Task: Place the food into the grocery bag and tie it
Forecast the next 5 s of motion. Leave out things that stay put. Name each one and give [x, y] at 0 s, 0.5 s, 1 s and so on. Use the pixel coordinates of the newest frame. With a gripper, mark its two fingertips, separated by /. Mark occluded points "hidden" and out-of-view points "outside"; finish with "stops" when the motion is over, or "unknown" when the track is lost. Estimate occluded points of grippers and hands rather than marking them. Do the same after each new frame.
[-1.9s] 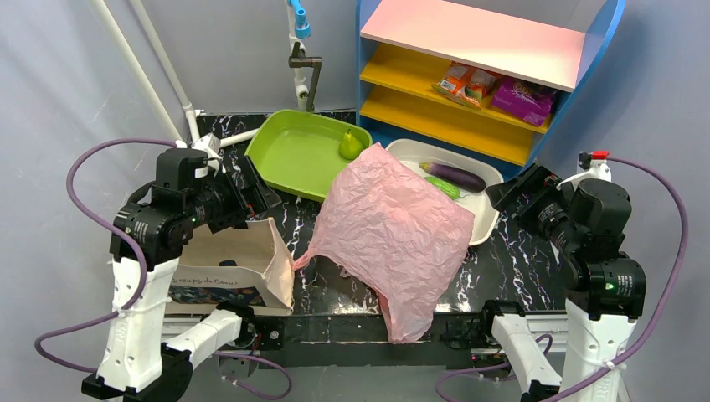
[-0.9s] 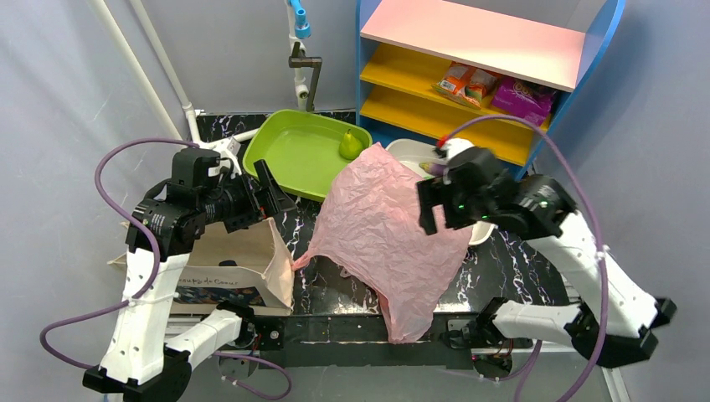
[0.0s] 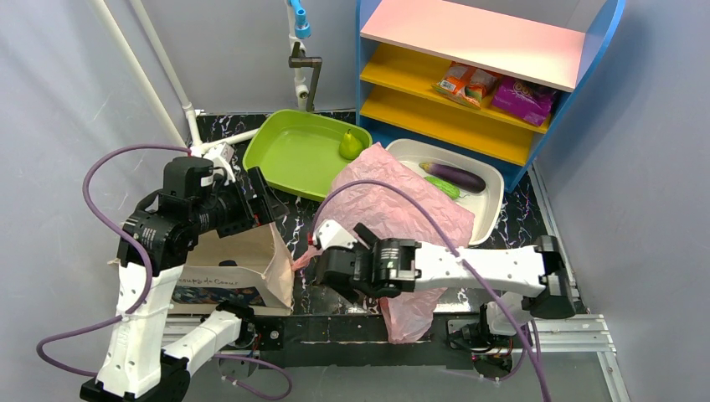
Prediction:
pink plastic bag: [392, 232] [392, 232] [391, 234] [388, 233] [380, 226] [384, 216] [400, 198] [403, 199] [401, 199] [383, 202] [364, 236]
robot's left gripper: [255, 219]/[287, 210] [255, 220]/[286, 212] [255, 220]/[286, 213] [253, 203]/[284, 196] [247, 195]/[278, 189] [264, 221]/[290, 220] [292, 217]/[314, 215] [316, 205]/[339, 206] [329, 199]/[341, 199] [332, 184]/[332, 184] [317, 222]/[317, 222]
robot's right gripper: [349, 282]/[373, 253] [354, 280]/[375, 253] [374, 260]/[374, 260] [373, 231]/[373, 231] [386, 195]/[386, 195] [401, 175]/[401, 175] [426, 162]/[426, 162] [427, 161]/[427, 161] [427, 164]/[427, 164] [424, 186]/[424, 186] [406, 224]/[406, 224]

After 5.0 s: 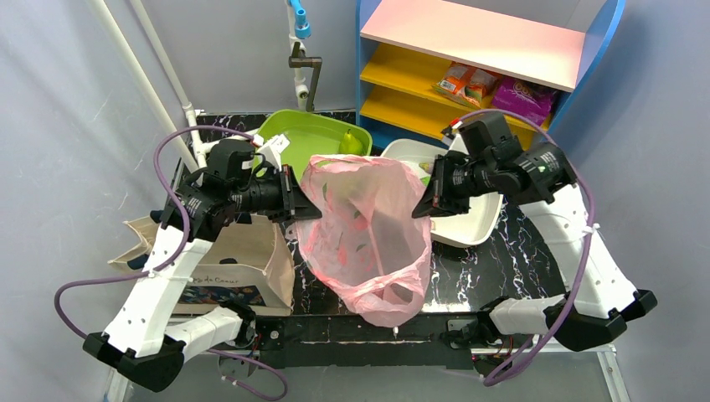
pink plastic bag: [365, 235] [331, 281] [323, 285] [322, 284] [325, 281] [326, 278] [323, 278] [323, 279] stops
robot's left gripper: [321, 213]/[321, 213] [304, 241]/[304, 241] [287, 268]/[287, 268] [285, 256]/[285, 256] [285, 252]/[285, 252] [284, 249]/[284, 249] [282, 247]/[282, 247] stops
robot's right gripper: [413, 215]/[413, 215] [388, 223]/[414, 227] [368, 181]/[394, 182] [352, 145]/[378, 146] [348, 125]/[371, 128] [349, 118]/[363, 124] [348, 112]/[360, 117] [337, 124]/[350, 128] [346, 125]/[360, 129] [342, 125]/[355, 128] [344, 126]/[352, 127]

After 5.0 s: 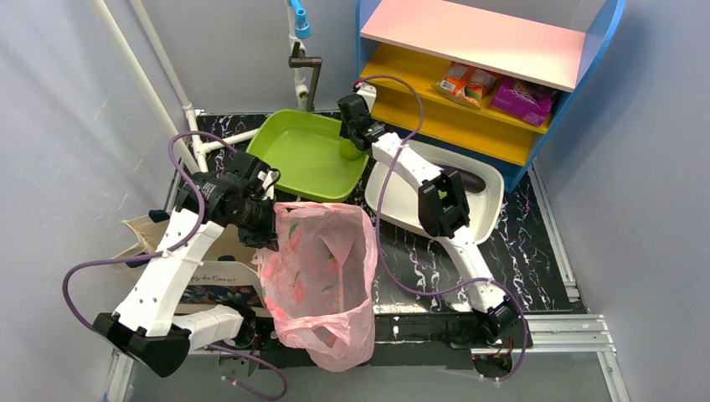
pink plastic bag: [319, 282] [319, 282] [331, 273] [342, 264] [349, 259] [355, 253] [352, 255] [349, 258] stops
green pear: [351, 145] [351, 145] [355, 123] [367, 102] [386, 112] [403, 124] [387, 177] [365, 235] [355, 268] [347, 270] [349, 270]
robot's left gripper: [278, 248]/[278, 248] [277, 247]/[277, 247] [279, 243]/[279, 243] [287, 237]/[287, 237] [298, 230]/[298, 230] [310, 217]/[310, 217] [319, 197]/[319, 197] [321, 196]/[321, 196] [318, 200]/[318, 200] [315, 203]/[315, 203] [308, 210]/[312, 209]
robot's right gripper: [349, 125]/[349, 125] [347, 126]/[347, 126] [339, 115]/[339, 115] [345, 88]/[345, 88] [379, 72]/[379, 72] [412, 82]/[412, 82] [412, 102]/[412, 102] [380, 170]/[380, 170] [349, 209]/[349, 209] [328, 219]/[347, 202] [328, 195]/[352, 177]

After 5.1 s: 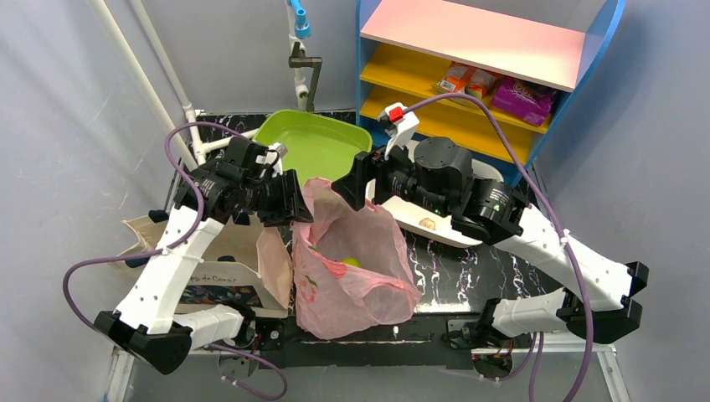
green bitter gourd: hidden hidden [438, 188] [438, 188] [438, 188] [438, 188] [431, 193] [418, 189] stops
robot's left gripper: [300, 222]/[311, 219] [299, 231]/[300, 230] stops
robot's right gripper: [333, 184]/[360, 168] [352, 173]/[387, 163] [413, 173]/[446, 176] [422, 183]/[452, 184] [426, 182]/[454, 177] [424, 185]/[450, 179] [409, 196]/[433, 193] [409, 193]/[437, 201] [408, 180]/[432, 190] [412, 187]/[428, 194] [411, 193]/[428, 199]

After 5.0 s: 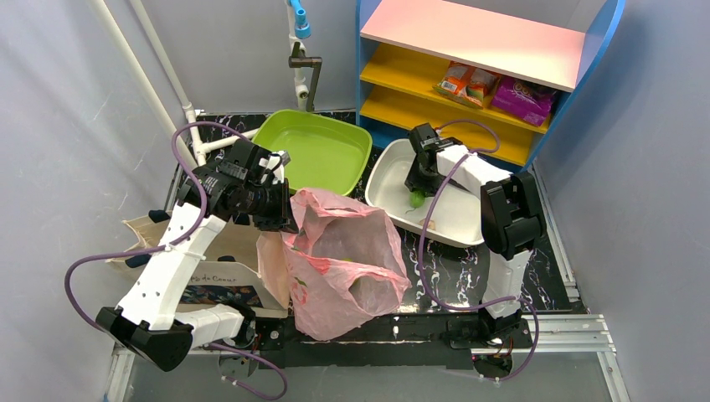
green pear: hidden [345, 271] [345, 271] [345, 271] [345, 271] [339, 269] [323, 262] [315, 266] stops
green bitter gourd: [420, 189] [423, 186] [419, 168] [402, 152] [363, 180] [352, 245] hidden hidden hidden hidden hidden
robot's right gripper: [412, 189]/[427, 195] [415, 196]/[428, 201] [410, 168]/[425, 172] [392, 168]/[407, 165] [354, 207]/[365, 194] [333, 236]/[350, 212] [331, 229]/[353, 204] [351, 190]/[383, 173] [415, 165]/[444, 178] [429, 172]/[454, 192] [436, 176]/[458, 199]

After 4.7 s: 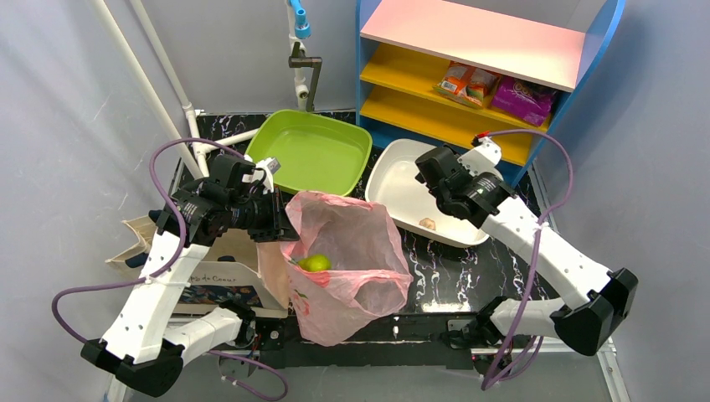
pink plastic bag: [345, 268] [343, 265] [341, 263] [342, 263] [343, 261] [343, 258] stops
robot's left gripper: [298, 236]/[298, 236] [295, 236]/[295, 236] [289, 233]/[289, 233] [289, 231]/[289, 231] [293, 225]/[293, 225] [295, 221]/[295, 221] [295, 221]/[295, 221] [297, 223]/[297, 223] [297, 221]/[297, 221] [303, 215]/[303, 215] [302, 214]/[302, 214]
robot's right gripper: [429, 172]/[454, 192] [437, 176]/[458, 200] [455, 174]/[466, 201] [465, 170]/[469, 198] [468, 172]/[467, 195] [468, 174]/[467, 185] [462, 180]/[462, 184] [466, 168]/[470, 193] [470, 165]/[472, 188] [469, 171]/[469, 188] [461, 170]/[465, 186]

